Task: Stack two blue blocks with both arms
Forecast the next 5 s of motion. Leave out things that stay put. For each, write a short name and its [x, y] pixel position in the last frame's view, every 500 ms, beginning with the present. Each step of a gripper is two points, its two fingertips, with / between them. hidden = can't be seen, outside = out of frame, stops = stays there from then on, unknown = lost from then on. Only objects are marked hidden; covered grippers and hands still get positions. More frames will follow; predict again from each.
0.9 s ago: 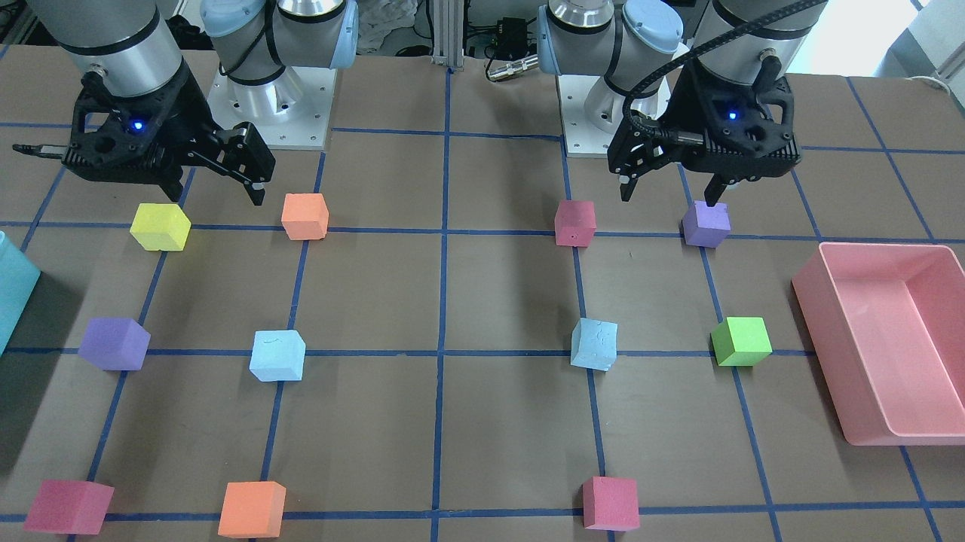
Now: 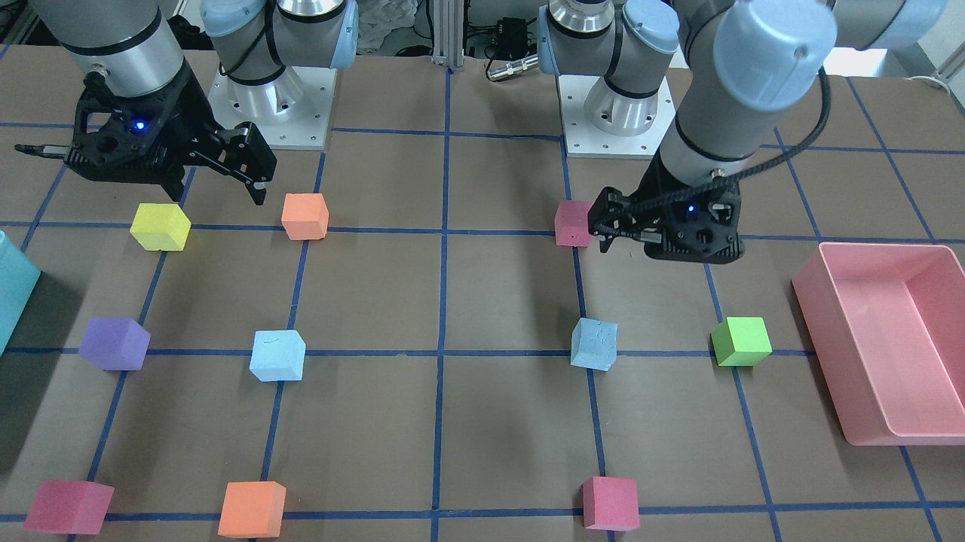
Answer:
light blue block: [277, 355] [277, 355] [277, 355] [277, 355] [277, 355] [305, 380] [334, 407] [372, 420] [414, 424] [431, 426] [431, 426]
light blue block: [594, 343] [594, 343] [594, 343] [594, 343] [594, 343] [594, 343] [594, 343] [598, 347] [605, 352] [605, 362] [589, 374]
robot's left gripper: [673, 251]/[605, 247] [643, 296]/[585, 293] [634, 317]/[578, 314] [628, 327]/[574, 324] [623, 335]/[570, 333] [621, 346]/[570, 343] [609, 349]/[579, 346] [614, 349]/[583, 346] [622, 352]/[591, 349] [629, 365]/[598, 362] [625, 379]/[590, 377]
robot's right gripper: [260, 201]/[185, 197] [264, 212]/[190, 209] [280, 310]/[214, 307] [296, 360]/[236, 358] [307, 350]/[254, 349] [296, 362]/[261, 362] [326, 397]/[288, 397] [407, 419]/[369, 418] [445, 420]/[409, 418] [454, 420]/[412, 418] [460, 422]/[401, 418]

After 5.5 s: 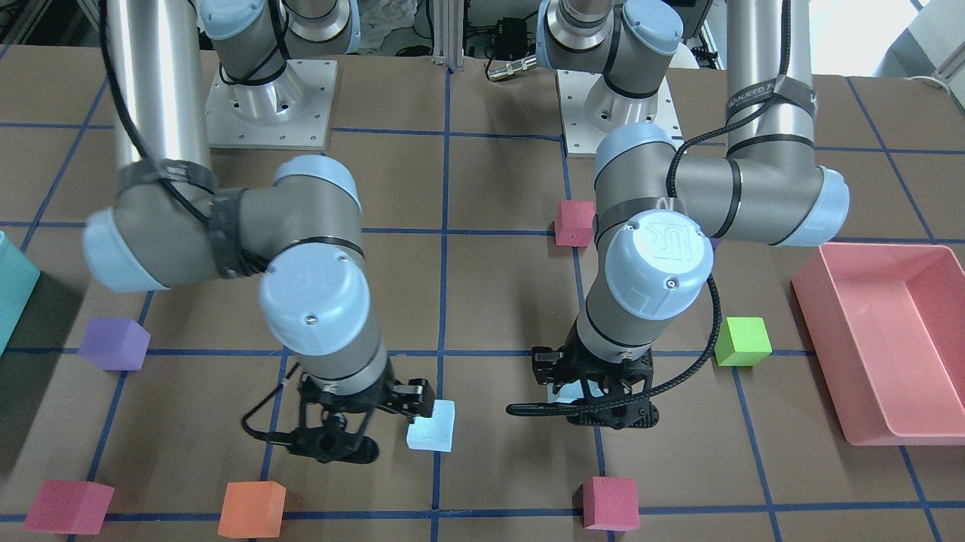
light blue block: [571, 387] [475, 408] [431, 417] stops
robot's left gripper: [581, 391]/[547, 390] [511, 411]/[476, 412] [455, 421]/[420, 423] [452, 417]/[418, 418] [450, 418]/[416, 420] [466, 418]/[412, 421] [485, 405]/[423, 409] [593, 370]/[521, 367] [680, 310]/[607, 303] [686, 231]/[612, 224] [692, 211]/[617, 204]
robot's right gripper: [386, 404]/[319, 394] [306, 322]/[236, 311] [294, 268]/[225, 257] [295, 237]/[225, 230] [289, 220]/[218, 215] [277, 213]/[205, 207] [267, 206]/[194, 199] [268, 199]/[194, 191] [269, 194]/[196, 187] stops

